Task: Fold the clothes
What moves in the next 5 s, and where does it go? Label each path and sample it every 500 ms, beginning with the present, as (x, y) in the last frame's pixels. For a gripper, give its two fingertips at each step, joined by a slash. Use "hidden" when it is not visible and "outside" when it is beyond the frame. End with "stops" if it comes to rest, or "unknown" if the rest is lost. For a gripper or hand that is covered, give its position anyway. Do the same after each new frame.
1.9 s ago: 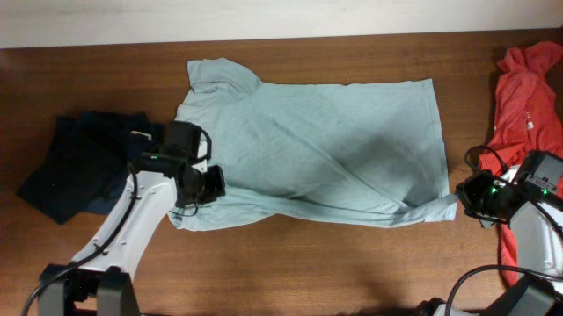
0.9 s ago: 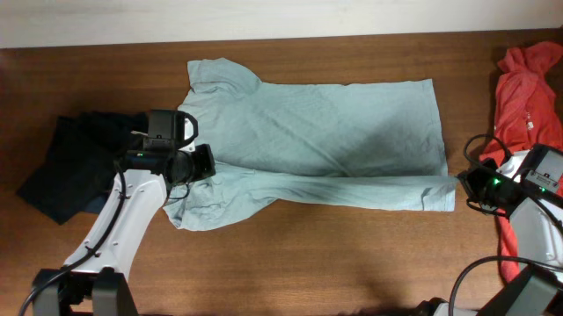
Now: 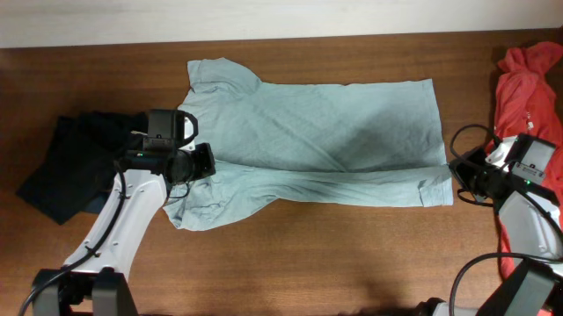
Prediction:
robot's left gripper: (204, 162)/(204, 162) (204, 162)/(204, 162) (203, 158)/(205, 158) (186, 166)/(209, 161) (172, 194)/(198, 184) (188, 204)/(194, 200) (191, 197)/(191, 197) (181, 189)/(181, 189) stops
robot's right gripper: (452, 162)/(452, 163) (455, 165)/(456, 167) (457, 161)/(458, 163) (446, 157)/(456, 170) (433, 180)/(445, 195) (432, 183)/(444, 198) (432, 183)/(444, 199) (432, 190)/(447, 207) (427, 193)/(446, 212) (431, 199)/(448, 215) (422, 204)/(435, 217)

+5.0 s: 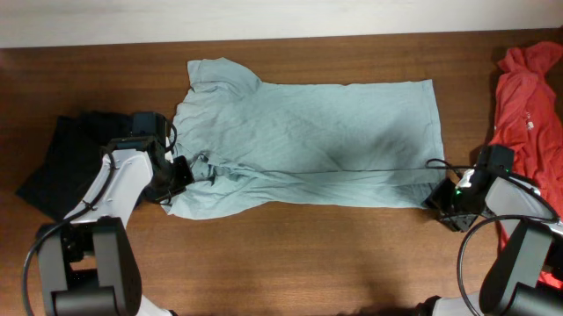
robot's left gripper: (180, 189)/(181, 189) (180, 189)/(181, 189) (179, 189)/(180, 189) (179, 189)/(179, 189) (166, 190)/(166, 190) (166, 190)/(166, 190) (166, 190)/(166, 190) (166, 190)/(166, 190) (166, 190)/(166, 190) (166, 190)/(166, 190) (160, 191)/(160, 191)
robot's right gripper: (422, 204)/(435, 217) (415, 195)/(427, 203) (405, 196)/(407, 198) (428, 207)/(430, 208) (448, 198)/(450, 199) (420, 206)/(431, 211) (415, 209)/(427, 213) (418, 211)/(431, 216) (416, 213)/(425, 216) (429, 218)/(429, 218) (438, 210)/(439, 210)

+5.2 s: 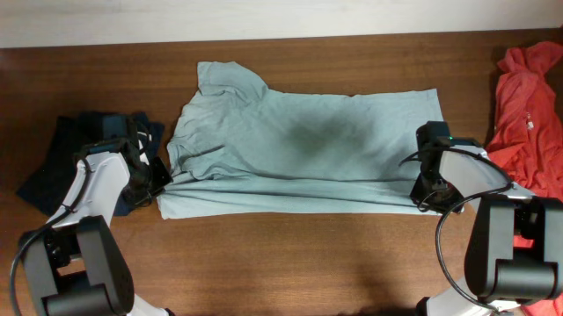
robot's right gripper: (441, 210)/(441, 211) (445, 211)/(445, 211) (458, 202)/(458, 202) (463, 199)/(464, 199) (476, 203)/(477, 204) (479, 194)/(485, 199) (449, 191)/(456, 197) (414, 186)/(425, 192) (407, 197)/(428, 206) (399, 203)/(420, 215) (424, 204)/(424, 204)

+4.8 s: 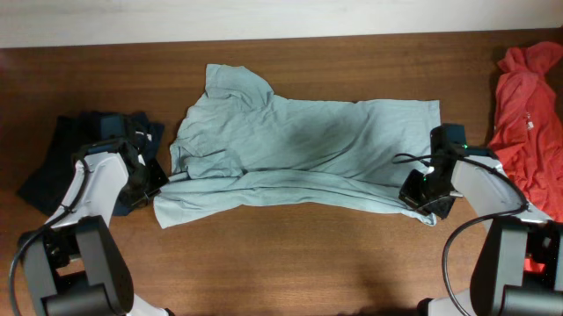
robot's left gripper: (154, 193)/(154, 193) (152, 194)/(156, 192) (150, 195)/(158, 191) (150, 176)/(163, 171) (177, 162)/(192, 163) (204, 160)/(219, 165) (203, 159)/(221, 165) (200, 159)/(224, 167) (200, 171)/(221, 179) (186, 167)/(209, 174) (191, 165)/(206, 169)
robot's right gripper: (410, 207)/(410, 208) (433, 185)/(434, 185) (430, 170)/(434, 172) (424, 179)/(433, 185) (432, 154)/(433, 155) (400, 181)/(401, 182) (386, 176)/(388, 176) (394, 162)/(395, 163) (400, 172)/(402, 173) stops

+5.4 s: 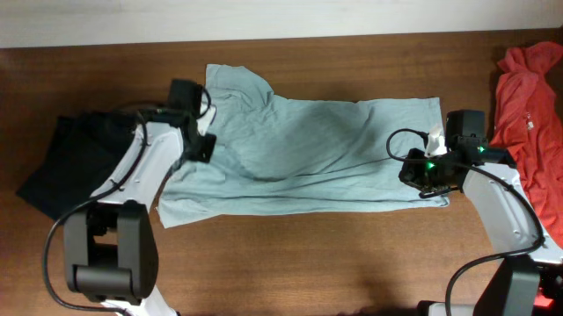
robot's left gripper: (195, 148)/(195, 148) (181, 135)/(205, 141) (186, 129)/(217, 140) (216, 138)/(229, 143) (225, 143)/(229, 145) (228, 145)/(228, 145) (233, 127)/(233, 127) (241, 126)/(245, 128) (227, 129)/(240, 134) (222, 146)/(228, 148) (246, 128)/(251, 131)
robot's right gripper: (400, 175)/(402, 176) (400, 175)/(402, 175) (400, 174)/(402, 176) (400, 175)/(402, 176) (400, 175)/(402, 176) (400, 175)/(402, 176) (400, 175)/(402, 176) (400, 175)/(402, 176) (400, 176)/(402, 177) (402, 192)/(402, 192) (399, 196)/(399, 197)

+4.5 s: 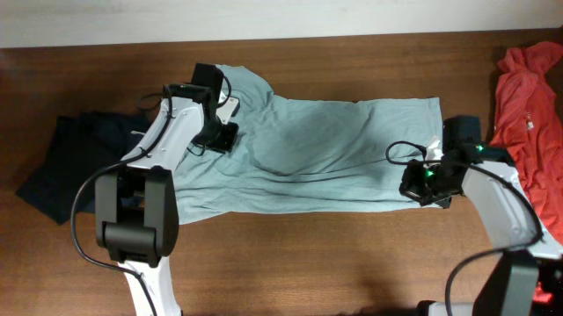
robot's left gripper: (222, 146)/(228, 148) (246, 128)/(251, 131) (265, 122)/(268, 124) (251, 108)/(255, 110) (245, 104)/(249, 105) (231, 96)/(247, 100) (204, 52)/(238, 60) (179, 47)/(208, 51) (198, 57)/(223, 60) (203, 68)/(223, 69) (217, 76)/(217, 76)
robot's right gripper: (402, 192)/(402, 192) (399, 196)/(399, 197) (391, 197)/(392, 197) (395, 193)/(395, 193) (400, 199)/(400, 199) (397, 188)/(399, 189) (394, 152)/(410, 158) (387, 158)/(402, 164) (387, 160)/(402, 166) (388, 163)/(401, 168) (394, 159)/(405, 163)

